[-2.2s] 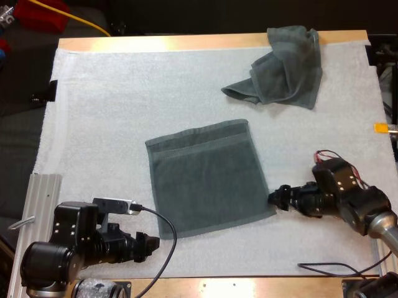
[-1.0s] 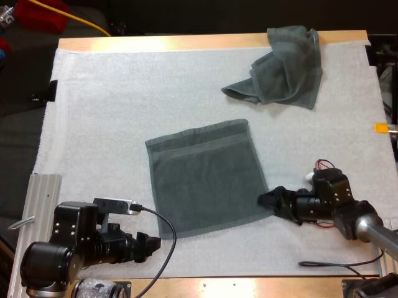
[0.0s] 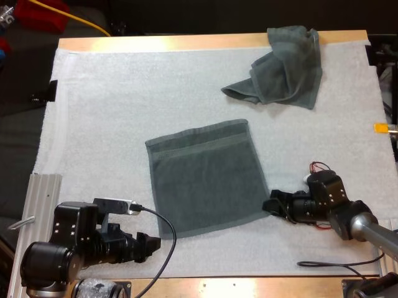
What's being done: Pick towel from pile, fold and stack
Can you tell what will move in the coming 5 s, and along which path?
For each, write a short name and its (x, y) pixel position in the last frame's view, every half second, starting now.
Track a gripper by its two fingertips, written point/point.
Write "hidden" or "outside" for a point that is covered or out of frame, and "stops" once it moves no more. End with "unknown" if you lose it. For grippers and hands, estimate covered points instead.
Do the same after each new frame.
dark grey towel: (208, 178) (208, 178) (208, 178) (208, 178) (208, 178) (208, 178) (209, 180) (212, 182) (215, 185) (216, 194) (216, 202)
robot's left gripper: (135, 239)/(160, 237) (136, 230)/(161, 229) (153, 231)/(174, 224) (159, 234)/(180, 222) (166, 234)/(185, 221) (172, 233)/(187, 221) (176, 230)/(177, 230) (176, 206)/(176, 206) (186, 221)/(186, 221) (186, 238)/(186, 238) (181, 246)/(181, 246)
robot's right gripper: (266, 204)/(274, 205) (270, 205)/(271, 205) (270, 205)/(271, 205) (270, 205)/(271, 205) (270, 205)/(271, 205) (270, 205)/(271, 205) (269, 205)/(270, 206) (274, 197)/(274, 197) (276, 204)/(277, 204) (276, 219)/(277, 219) (281, 237)/(282, 236)

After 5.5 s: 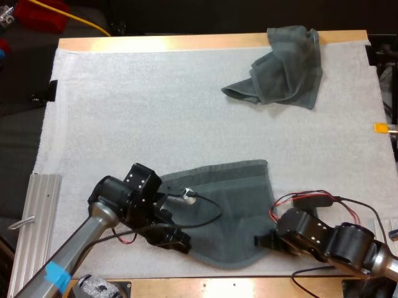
dark grey towel: (217, 211) (217, 201) (217, 194) stops
robot's left gripper: (192, 246)/(192, 246) (188, 217)/(188, 217) (183, 204)/(183, 204) (176, 193)/(176, 193) (171, 191)/(171, 191) (165, 191)/(180, 180) (173, 186)/(185, 175) (168, 183)/(182, 175) (153, 185)/(170, 182) (144, 199)/(162, 201) (144, 207)/(161, 211)
robot's right gripper: (273, 230)/(274, 229) (262, 202)/(263, 202) (259, 187)/(260, 187) (261, 174)/(262, 174) (260, 171)/(261, 171) (251, 160)/(263, 165) (243, 157)/(258, 161) (250, 167)/(267, 166) (258, 175)/(278, 171) (269, 186)/(293, 179) (283, 180)/(309, 174)

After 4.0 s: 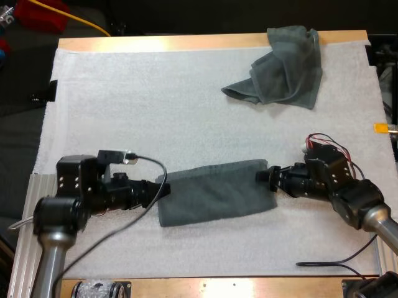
dark grey towel: (216, 192) (216, 192) (216, 192) (216, 192) (216, 192) (216, 192) (216, 192) (216, 193) (215, 193) (236, 190) (261, 186)
robot's left gripper: (153, 185)/(170, 182) (144, 199)/(162, 201) (144, 207)/(161, 211) (145, 208)/(163, 212) (146, 209)/(164, 212) (146, 209)/(164, 213) (146, 213)/(164, 216) (146, 214)/(164, 216) (149, 215)/(166, 218) (156, 221)/(172, 227) (157, 222)/(172, 227)
robot's right gripper: (258, 175)/(278, 171) (269, 186)/(293, 179) (283, 180)/(309, 174) (313, 166)/(338, 165) (297, 171)/(316, 170) (283, 178)/(299, 176) (260, 181)/(275, 179) (248, 185)/(263, 183) (252, 192)/(255, 192) (279, 185)/(280, 185) (311, 184)/(313, 184)

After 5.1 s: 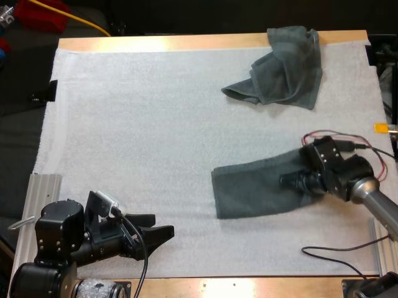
dark grey towel: (266, 185) (251, 188) (245, 188) (242, 189) stops
robot's left gripper: (157, 222)/(172, 228) (157, 222)/(172, 227) (159, 224)/(173, 230) (159, 224)/(173, 230) (159, 224)/(173, 230) (159, 224)/(173, 230) (159, 224)/(173, 230) (159, 224)/(173, 230) (154, 220)/(171, 225) (164, 219)/(178, 219) (166, 202)/(181, 196)
robot's right gripper: (309, 177)/(310, 177) (269, 180)/(270, 180) (245, 188)/(246, 188) (239, 191)/(242, 190) (217, 195)/(234, 191) (206, 205)/(223, 199) (220, 194)/(239, 185) (252, 194)/(272, 183) (262, 200)/(293, 183) (271, 205)/(302, 187) (270, 207)/(300, 188)

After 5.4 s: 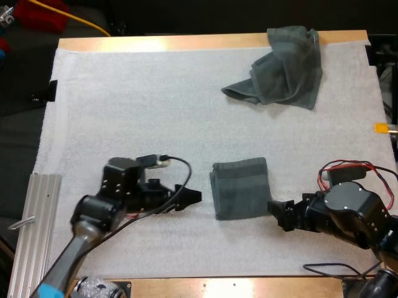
dark grey towel: (241, 189) (241, 189) (241, 189) (243, 189) (246, 189) (240, 186) (194, 169) (145, 160) (116, 161) (109, 163) (106, 166)
robot's left gripper: (186, 197)/(203, 191) (210, 201)/(227, 191) (217, 194)/(234, 182) (232, 201)/(250, 188) (246, 204)/(262, 196) (248, 198)/(249, 198) (192, 174)/(193, 174) (137, 164)/(138, 164) (106, 163)/(108, 162) (78, 161)/(106, 159) (82, 154)/(110, 150)

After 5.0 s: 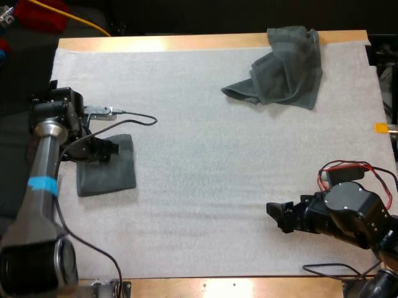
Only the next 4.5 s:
robot's left gripper: (82, 154)/(110, 150) (83, 140)/(113, 135) (118, 143)/(150, 148) (97, 157)/(133, 163) (55, 210)/(96, 218) (31, 270)/(72, 285) (49, 273)/(87, 285) (86, 223)/(120, 233) (99, 217)/(130, 226) (99, 217)/(130, 226)
robot's right gripper: (268, 208)/(299, 190) (275, 202)/(306, 181) (313, 173)/(350, 160) (346, 173)/(388, 164) (370, 191)/outside (396, 222)/outside outside (373, 206)/outside (356, 210)/outside (354, 211)/(396, 206)

